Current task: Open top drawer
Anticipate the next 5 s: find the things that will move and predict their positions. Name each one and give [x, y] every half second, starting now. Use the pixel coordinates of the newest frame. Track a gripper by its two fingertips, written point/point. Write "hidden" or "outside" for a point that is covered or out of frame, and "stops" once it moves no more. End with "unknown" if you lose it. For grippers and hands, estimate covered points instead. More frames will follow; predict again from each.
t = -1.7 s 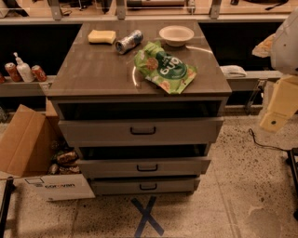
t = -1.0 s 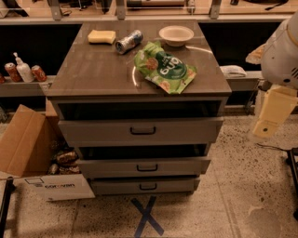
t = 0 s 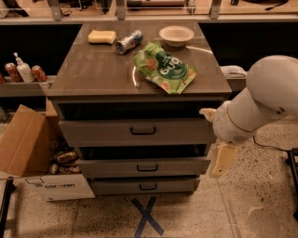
robot gripper with yellow fingers: [200, 112]/[215, 176] [198, 114]/[212, 176] [198, 119]/[209, 178] [197, 120]/[204, 175] [194, 112]/[200, 167] [190, 105]/[195, 158] [186, 108]/[189, 157] [183, 113]/[183, 153] [183, 117]/[182, 143] [182, 120]/[182, 138] [182, 122]/[182, 140]

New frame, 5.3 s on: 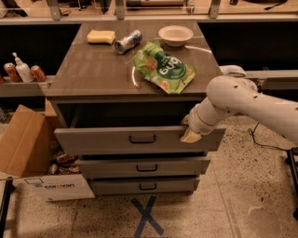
grey top drawer with black handle: [141, 130] [141, 132] [141, 135] [141, 136] [141, 136] [141, 137] [141, 138] [141, 142] [141, 147] [141, 152] [141, 156]
robot gripper with yellow fingers: [182, 122]/[182, 140] [181, 122]/[183, 147] [181, 114]/[187, 160] [176, 122]/[186, 172] [172, 130]/[184, 183] [171, 132]/[183, 185] [172, 134]/[180, 179] [172, 144]/[177, 171] [174, 154]/[178, 175] [176, 162]/[180, 180] [177, 169]/[181, 188]

